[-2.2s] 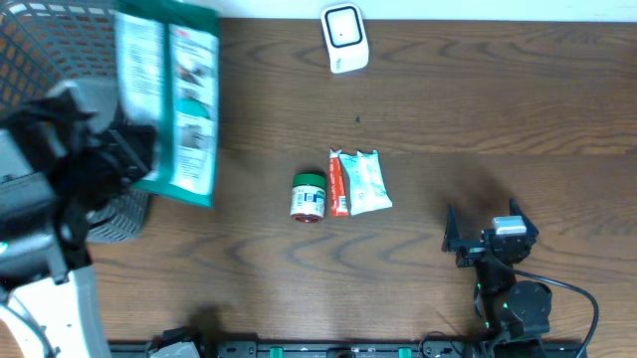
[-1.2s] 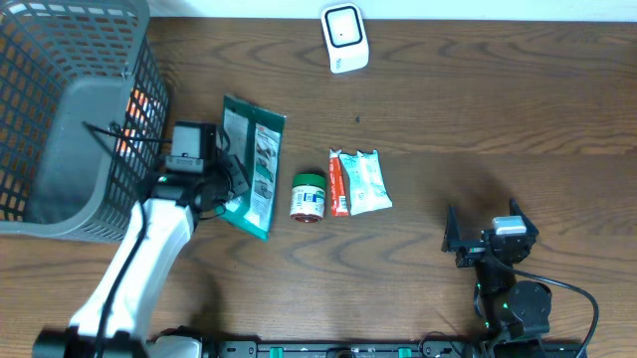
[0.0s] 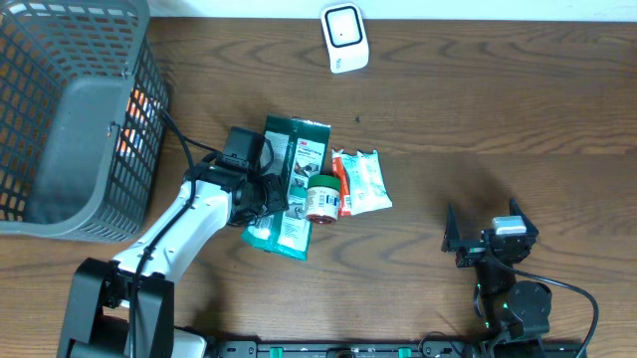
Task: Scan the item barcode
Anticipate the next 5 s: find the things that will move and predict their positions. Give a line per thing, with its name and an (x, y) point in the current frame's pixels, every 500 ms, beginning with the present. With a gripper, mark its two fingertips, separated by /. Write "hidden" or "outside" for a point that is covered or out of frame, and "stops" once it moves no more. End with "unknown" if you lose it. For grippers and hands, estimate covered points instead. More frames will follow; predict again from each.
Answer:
small orange and white pack: (127, 142) (127, 142) (127, 142) (127, 142) (127, 142) hidden (127, 142) (127, 142) (127, 144) (126, 146) (106, 156)
robot's left gripper: (264, 206)/(287, 199) (259, 194)/(280, 189) (262, 219)/(264, 218) (259, 233)/(262, 232) (243, 191)/(271, 187) (113, 79)/(164, 59) (5, 123)/(48, 86) (71, 141)/(92, 114) (110, 131)/(123, 114) (112, 141)/(121, 127) (84, 151)/(88, 145)

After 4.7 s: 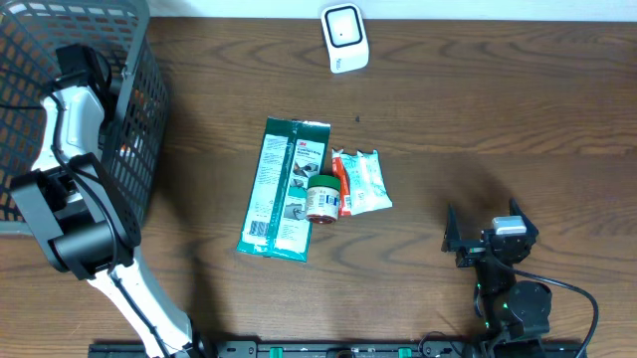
small orange and white pack: (125, 147) (92, 161) (86, 165) (85, 167) (85, 168) (83, 168) (83, 168) (83, 168) (81, 170) (79, 173) (77, 173)
robot's left gripper: (112, 137)/(116, 131) (68, 162)/(72, 154) (65, 169)/(80, 141) (67, 172)/(81, 146) (72, 164)/(74, 162) (19, 97)/(20, 95) (21, 106)/(41, 76) (103, 133)/(104, 132) (90, 164)/(93, 162) (73, 161)/(81, 154) (54, 147)/(73, 125)

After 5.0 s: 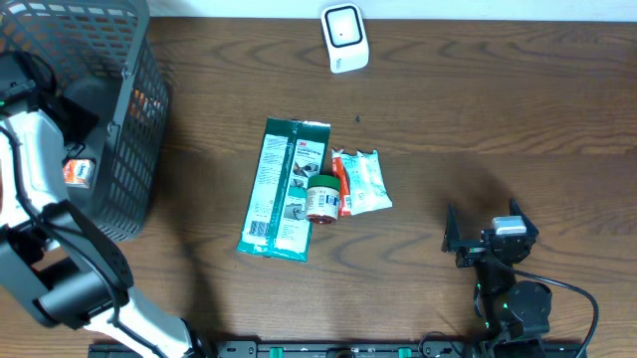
small orange and white pack: (77, 173) (77, 173) (77, 173) (75, 174) (75, 174) (79, 175) (80, 177) hidden (149, 138) (273, 186) (288, 197)
robot's left gripper: (54, 147)/(73, 125) (57, 169)/(72, 150) (64, 166)/(65, 165) (17, 122)/(18, 120) (21, 140)/(37, 108) (49, 183)/(63, 157) (56, 184)/(61, 175) (11, 121)/(17, 108) (194, 126)/(205, 121) (291, 180)/(300, 177) (274, 194)/(302, 187)

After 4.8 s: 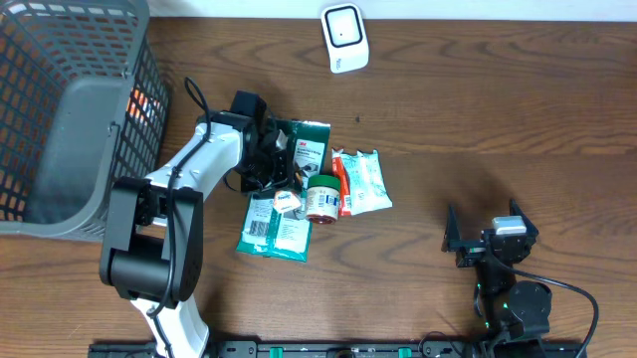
small orange and white pack: (140, 104) (140, 104) hidden hidden (136, 103) hidden (111, 107) (111, 107) hidden (55, 58) (196, 152)
robot's left gripper: (283, 193)/(300, 188) (272, 185)/(301, 179) (121, 69)/(164, 52) (62, 89)/(97, 67) (100, 116)/(124, 98) (119, 123)/(125, 117) (86, 110)/(87, 109) (70, 89)/(96, 69) (109, 121)/(124, 108) (70, 67)/(74, 64) (206, 156)/(212, 153)

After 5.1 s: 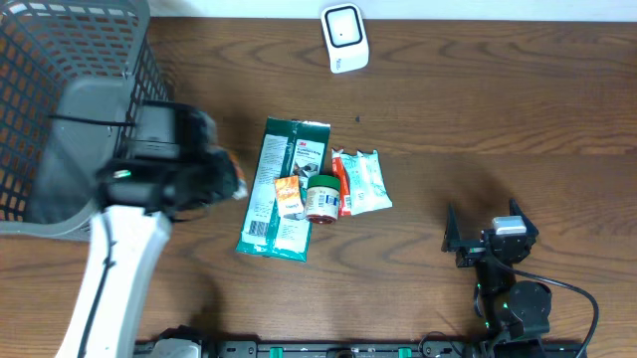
small orange and white pack: (231, 176) (240, 186) (249, 196) (257, 204) stops
robot's left gripper: (233, 174)/(239, 172) (250, 183)/(286, 178) (191, 137)/(241, 127) (185, 137)/(236, 127) stops
robot's right gripper: (451, 206)/(507, 201) (451, 206)/(507, 201) (451, 206)/(507, 201) (451, 206)/(507, 201) (451, 206)/(507, 201) (451, 206)/(507, 201) (451, 206)/(507, 201) (451, 206)/(507, 201) (451, 206)/(507, 201) (444, 208)/(497, 199) (453, 197)/(510, 186)

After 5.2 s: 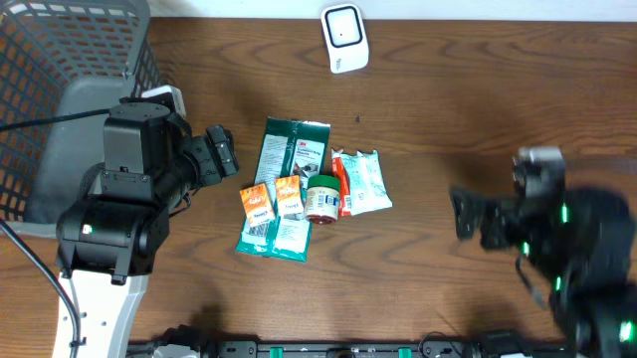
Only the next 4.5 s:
jar with green lid: (322, 199) (322, 199) (322, 199) (322, 199) (322, 199) (322, 199) (322, 194) (371, 181) (415, 158) (418, 149)
robot's right gripper: (452, 185)/(509, 180) (368, 154)/(410, 160) (314, 171)/(359, 175) (304, 179)/(348, 181) (306, 181)/(345, 184) (297, 182)/(335, 188) (309, 176)/(331, 177) (354, 158)/(380, 157) (417, 136)/(442, 141) (429, 139)/(455, 146)

